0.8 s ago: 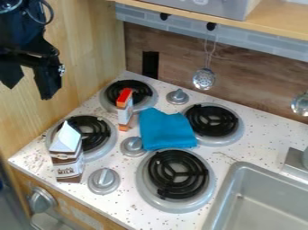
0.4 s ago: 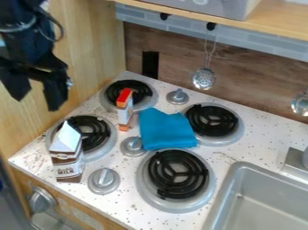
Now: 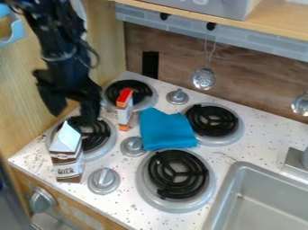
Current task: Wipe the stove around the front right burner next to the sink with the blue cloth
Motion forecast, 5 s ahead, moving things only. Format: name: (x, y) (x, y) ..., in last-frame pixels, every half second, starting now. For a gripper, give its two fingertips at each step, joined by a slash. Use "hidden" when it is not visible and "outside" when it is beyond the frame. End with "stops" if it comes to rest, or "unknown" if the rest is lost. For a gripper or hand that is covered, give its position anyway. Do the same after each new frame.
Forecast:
blue cloth: (166, 130) (166, 130) (166, 130) (166, 130) (167, 130) (185, 137) (199, 143) (211, 152) (217, 179) (208, 206) (205, 211)
black robot gripper: (55, 116)/(89, 125) (94, 114)/(125, 122) (133, 111)/(160, 119) (144, 119)/(169, 129) (145, 128)/(170, 138) (164, 136)/(191, 146) (180, 142)/(207, 153) (192, 149)/(216, 164) (196, 175)/(222, 195) (184, 198)/(212, 222) (186, 200)/(213, 224)

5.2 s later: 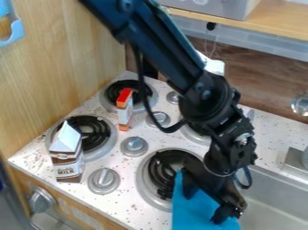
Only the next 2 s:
blue cloth: (205, 211) (204, 185) (198, 163) (198, 168) (201, 198)
black robot gripper: (188, 198)/(216, 223) (187, 168)/(214, 188) (182, 136)/(208, 151) (179, 149)/(204, 164) (181, 179)/(207, 199)

